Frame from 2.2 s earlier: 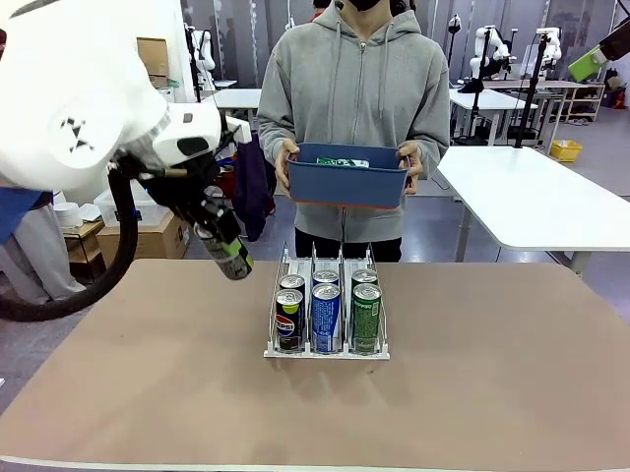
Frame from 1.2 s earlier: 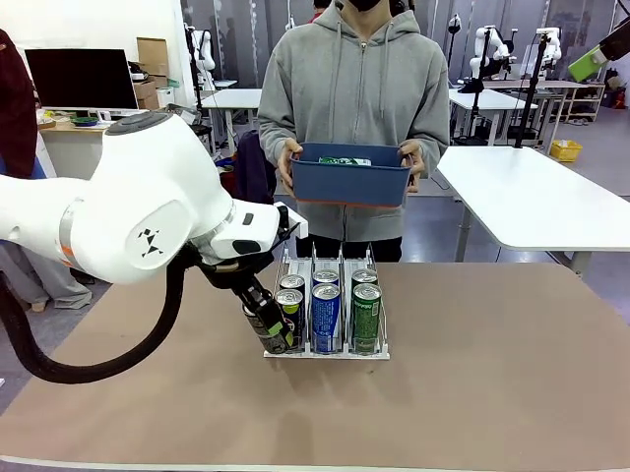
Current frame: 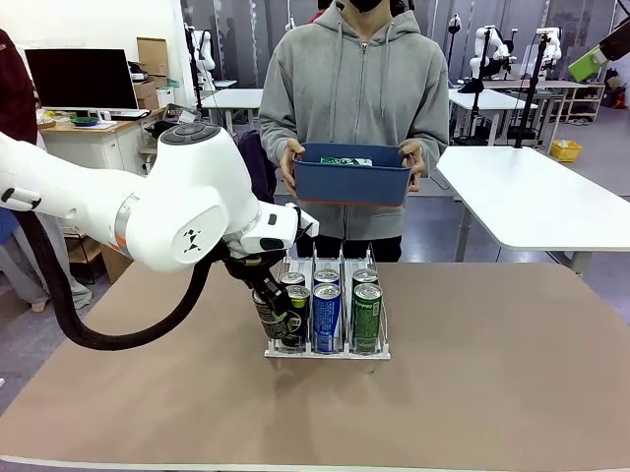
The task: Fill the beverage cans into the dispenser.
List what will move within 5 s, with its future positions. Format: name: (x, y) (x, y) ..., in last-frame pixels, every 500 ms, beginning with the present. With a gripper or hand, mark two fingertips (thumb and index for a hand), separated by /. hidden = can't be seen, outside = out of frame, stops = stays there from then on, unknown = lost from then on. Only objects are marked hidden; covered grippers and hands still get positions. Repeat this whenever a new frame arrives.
black soda can: (272, 310) (282, 310) (289, 307) (292, 308) (289, 319) stops
black soda can: (294, 317) (296, 312) (297, 303) (297, 300) (296, 304) stops
black soda can: (292, 300) (292, 296) (293, 290) stops
hand on the right: (401, 151)/(411, 173) (400, 151)/(411, 173) (400, 151)/(412, 173) (402, 151)/(412, 173) (400, 151)/(410, 173) (400, 152)/(412, 174) (401, 152)/(412, 174) (401, 152)/(413, 174) (401, 152)/(413, 173) (402, 153)/(413, 174) (384, 154)/(383, 166)
robot's left gripper: (280, 316)/(265, 298) (288, 316)/(272, 300) (300, 311)/(284, 296) (301, 312)/(285, 296) (299, 324)/(280, 306) (302, 312)/(275, 289) (303, 304)/(274, 281) (304, 307)/(276, 284) (294, 274)/(271, 254) (220, 139)/(205, 126) (182, 38)/(164, 25)

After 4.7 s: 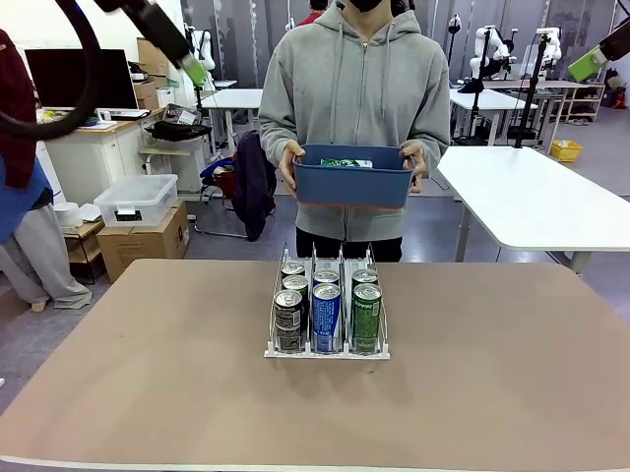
green soda can: (346, 169) hidden (360, 167) (364, 135) (387, 86) (420, 41) (466, 128) (469, 133) (472, 139) (474, 145) (472, 146)
blue soda can: hidden hidden hidden hidden hidden hidden (306, 165) (316, 167) (326, 168) (336, 169) (340, 169)
blue plastic bin: (352, 176) (357, 171) (354, 172) (354, 168) (343, 165) (323, 165) (299, 169) (311, 171) (323, 173) (335, 175) (340, 175)
hand on the left: (304, 152)/(295, 187) (307, 152)/(300, 182) (307, 155)/(298, 183) (306, 152)/(298, 180) (295, 148)/(287, 177) (278, 147)/(266, 175) (254, 149)/(239, 175) (265, 152)/(251, 179) (276, 155)/(263, 184) (286, 157)/(276, 188) (291, 158)/(281, 187)
hand on the right: (402, 153)/(413, 174) (372, 155)/(363, 160) (371, 160)/(359, 163) (375, 129)/(361, 137) (397, 85)/(380, 92) (433, 47)/(413, 47) (447, 119)/(463, 150) (450, 124)/(466, 155) (452, 129)/(469, 160) (455, 134)/(471, 165) (453, 135)/(470, 166)
robot's left gripper: (204, 89)/(189, 76) (174, 29)/(155, 17) (176, 29)/(156, 17) (174, 24)/(155, 12) outside stops

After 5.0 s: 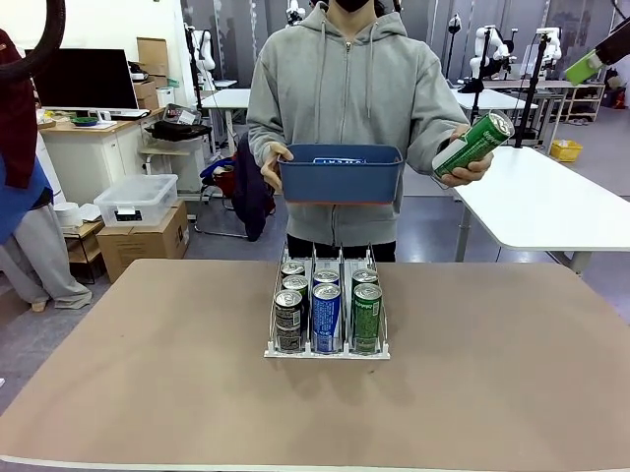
blue soda can: (340, 169) (340, 170) (339, 171) (340, 171) (339, 171) (339, 171) (338, 171) (338, 171) (338, 171) (331, 170) (321, 170)
blue plastic bin: (340, 175) (340, 176) (339, 177) (340, 177) (339, 177) (338, 177) (337, 177) (337, 177) (337, 177) (328, 176) (315, 176)
hand on the left: (291, 158)/(281, 187) (292, 160)/(281, 187) (291, 160)/(280, 189) (291, 159)/(281, 189) (291, 159)/(280, 189) (290, 159)/(279, 189) (290, 159)/(278, 189) (289, 159)/(278, 189) (289, 159)/(278, 189) (281, 157)/(268, 187) (269, 155)/(255, 186)
hand on the right: (453, 135)/(470, 166) (453, 135)/(471, 166) (452, 135)/(470, 166) (451, 136)/(468, 166) (451, 136)/(469, 165) (450, 136)/(469, 166) (450, 137)/(469, 167) (450, 136)/(469, 166) (450, 134)/(469, 164) (452, 123)/(487, 171) (456, 118)/(513, 185)
robot's right gripper: (583, 69)/(567, 80) (536, 97)/(523, 106) (514, 109)/(500, 116) (499, 124)/(484, 132) (491, 137)/(476, 146) (485, 139)/(470, 147) stops

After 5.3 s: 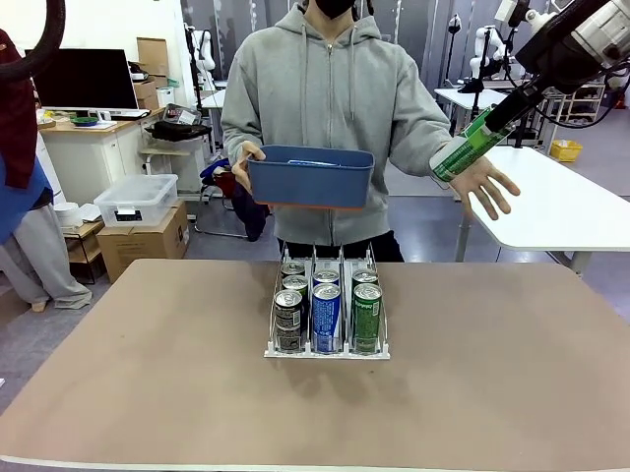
green soda can: (471, 144) (471, 144) (470, 168) (462, 216) (440, 268) (422, 285) (416, 288) (407, 299) (388, 309) (377, 313) (374, 304)
green soda can: (366, 319) (366, 319) (366, 319) (366, 319) (366, 319) (366, 319) (366, 319) (366, 319) (366, 317) (365, 313) (364, 302)
blue soda can: (314, 172) (326, 168) (339, 166) (348, 164) stops
blue plastic bin: (310, 177) (323, 175) (338, 171) (348, 168) stops
hand on the left: (264, 157)/(251, 188) (275, 155)/(263, 187) (290, 154)/(279, 183) (301, 152)/(290, 181) stops
hand on the right: (459, 144)/(519, 193) (396, 153)/(386, 207) (400, 147)/(398, 190) (402, 145)/(407, 178) (404, 146)/(411, 178) stops
robot's right gripper: (483, 140)/(472, 145) (483, 140)/(472, 145) (483, 154)/(469, 157) (477, 209)/(459, 216) (451, 265)/(435, 274) (429, 280)/(413, 294) (428, 280)/(412, 294) (415, 289)/(399, 304) (398, 298)/(381, 312) (387, 305)/(369, 319) (384, 296)/(366, 310)

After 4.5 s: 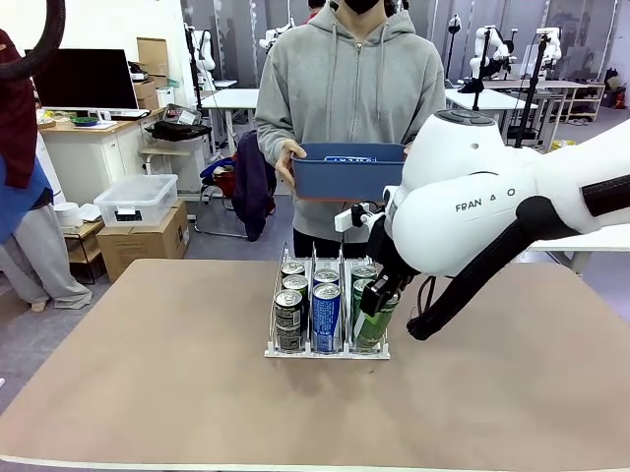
green soda can: (365, 313) (364, 302) (362, 297) (360, 298) stops
green soda can: (363, 296) (362, 288) stops
robot's right gripper: (387, 305)/(369, 319) (384, 296)/(366, 310) (383, 298)/(366, 312) (382, 306)/(364, 321) (383, 293)/(355, 314) (387, 277)/(355, 296) (387, 279)/(355, 297) (387, 278)/(355, 296) (390, 266)/(361, 285) (450, 172)/(425, 189) (489, 79)/(465, 87)

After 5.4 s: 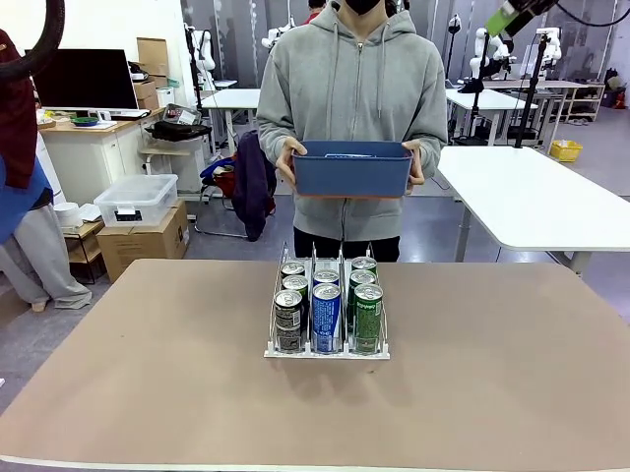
blue soda can: (350, 165) hidden (341, 125) (295, 103) (238, 108) (220, 126) (220, 119) (227, 116) (229, 112) stops
blue plastic bin: (352, 170) (348, 162) (352, 167) (344, 169) (329, 167) (329, 170) (337, 174) (340, 177) stops
hand on the left: (305, 152)/(295, 182) (323, 142)/(339, 141) (331, 132)/(345, 136) (299, 108)/(294, 113) (256, 108)/(232, 121) (242, 121)/(214, 140) (244, 116)/(213, 133) (249, 112)/(219, 132) (251, 108)/(222, 128) stops
hand on the right: (403, 145)/(409, 179) (397, 144)/(404, 174) (400, 148)/(409, 178) (392, 149)/(401, 178) (377, 150)/(385, 179) (378, 154)/(385, 184) (386, 155)/(396, 186) (389, 159)/(399, 189) stops
robot's left gripper: outside outside outside outside outside outside outside outside (167, 6)/outside (183, 29)/(168, 15) (209, 61)/(191, 42)
robot's right gripper: (506, 35)/(487, 34) outside stops

